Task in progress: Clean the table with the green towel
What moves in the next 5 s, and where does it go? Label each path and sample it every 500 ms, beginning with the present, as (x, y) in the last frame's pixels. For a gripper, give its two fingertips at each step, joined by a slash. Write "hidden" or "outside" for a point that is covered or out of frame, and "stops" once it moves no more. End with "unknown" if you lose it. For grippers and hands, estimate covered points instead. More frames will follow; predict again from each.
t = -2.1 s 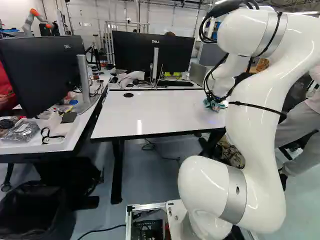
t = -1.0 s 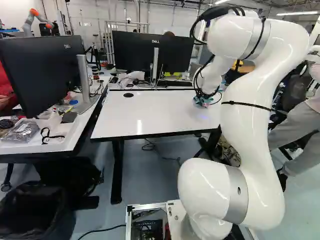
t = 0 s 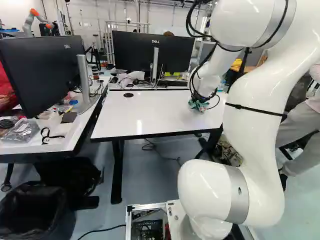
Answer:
green towel: (198, 105) (202, 107) (207, 107) (210, 105) (213, 104) (211, 103) (206, 103) (201, 104) (197, 105) (193, 105) (190, 104)
robot's right gripper: (194, 104)/(197, 104) (197, 107)/(201, 107) (203, 106)/(206, 107) (208, 105)/(211, 105) (211, 103)/(214, 103) (206, 101)/(210, 102) (201, 101)/(204, 102) (195, 102)/(198, 102) (191, 103)/(194, 104) (189, 105)/(193, 106) (187, 103)/(190, 103)

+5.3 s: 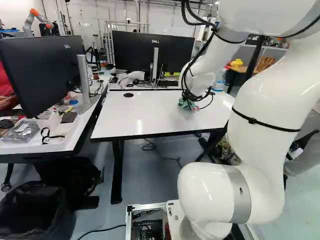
green towel: (188, 104) (185, 106) (186, 104) (189, 100) (195, 94) (201, 92) (206, 91) (211, 91) (211, 93) (210, 96) (210, 98)
robot's right gripper: (184, 102)/(188, 102) (181, 104)/(184, 104) (181, 104)/(184, 104) (186, 98)/(190, 98) (192, 91)/(196, 92) (198, 89)/(202, 89) (204, 88)/(207, 89) (209, 87)/(212, 88) (209, 89)/(212, 90) (208, 93)/(211, 94) (206, 97)/(209, 98)

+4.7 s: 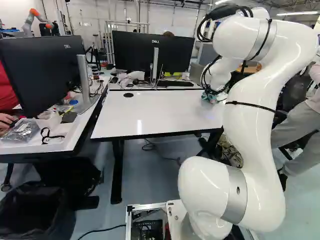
green towel: (210, 97) (210, 100) (210, 101) (209, 102) (206, 104) (204, 105) (204, 107) (210, 107) (214, 106) (211, 105) (209, 103)
robot's right gripper: (207, 95)/(210, 95) (206, 98)/(209, 99) (206, 100)/(209, 101) (207, 102)/(211, 103) (204, 104)/(208, 104) (199, 104)/(202, 105) (200, 107)/(203, 107) (206, 107)/(209, 108) (210, 105)/(213, 106) (211, 103)/(214, 103) (206, 101)/(209, 101)

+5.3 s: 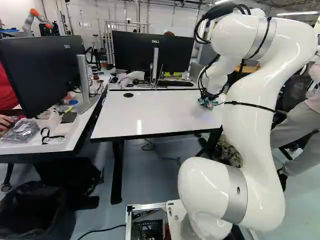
green towel: (208, 103) (203, 104) (200, 105) (202, 107) (207, 106) (212, 105) (214, 103) (214, 102) (213, 100) (211, 101) (208, 102)
robot's right gripper: (203, 101)/(206, 102) (198, 102)/(201, 103) (194, 104)/(198, 104) (198, 106)/(201, 107) (203, 105)/(206, 106) (208, 104)/(211, 105) (211, 102)/(214, 103) (210, 101)/(213, 102) (210, 98)/(213, 99) (208, 98)/(212, 99) (205, 100)/(208, 101)

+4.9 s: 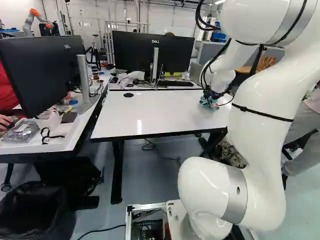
green towel: (209, 102) (205, 104) (200, 106) (198, 106) (196, 104) (191, 99) (184, 96) (176, 94) (168, 92) (160, 91) (153, 90)
robot's right gripper: (206, 100)/(209, 101) (201, 102)/(205, 103) (197, 104)/(200, 104) (195, 104)/(199, 105) (194, 103)/(198, 103) (188, 97)/(192, 97) (181, 93)/(185, 93) (173, 92)/(177, 92) (166, 91)/(169, 91) (158, 90)/(161, 90) (151, 89)/(154, 89)

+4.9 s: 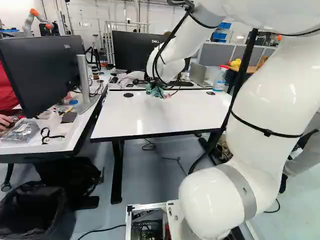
green towel: (154, 91) (147, 90) (140, 89) (132, 89) (125, 88) (120, 89) (119, 98) (119, 103) stops
robot's right gripper: (152, 89)/(155, 89) (145, 89)/(148, 88) (137, 88)/(141, 88) (130, 87)/(133, 87) (122, 87)/(126, 86) (115, 86)/(118, 85) (110, 86)/(123, 84) (108, 86)/(127, 83) (115, 86)/(134, 84) (123, 87)/(141, 85) (130, 89)/(149, 87)

